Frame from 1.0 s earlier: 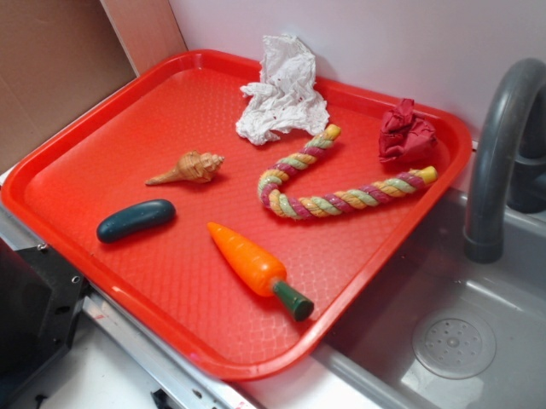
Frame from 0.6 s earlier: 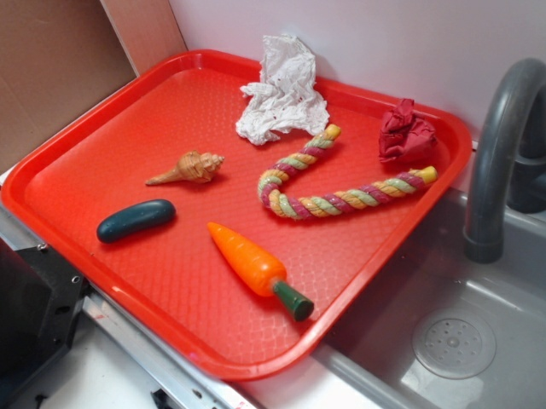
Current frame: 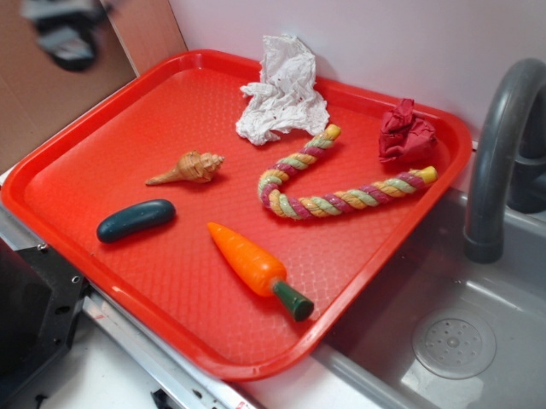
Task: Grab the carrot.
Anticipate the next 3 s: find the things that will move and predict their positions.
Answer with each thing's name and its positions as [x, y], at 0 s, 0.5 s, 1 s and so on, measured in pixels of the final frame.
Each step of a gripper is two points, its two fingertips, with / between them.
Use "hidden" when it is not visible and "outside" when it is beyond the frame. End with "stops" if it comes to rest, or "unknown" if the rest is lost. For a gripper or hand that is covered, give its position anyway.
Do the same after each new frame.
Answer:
orange toy carrot: [258, 268] [258, 268] [258, 268] [266, 266] [237, 217] [198, 157] [175, 120]
robot's right gripper: [119, 0]/[116, 58] [250, 138]/[202, 199] [279, 207]/[213, 250] [303, 242]/[242, 284] [295, 250]/[252, 284] [238, 176]/[219, 219] [140, 71]/[151, 108]

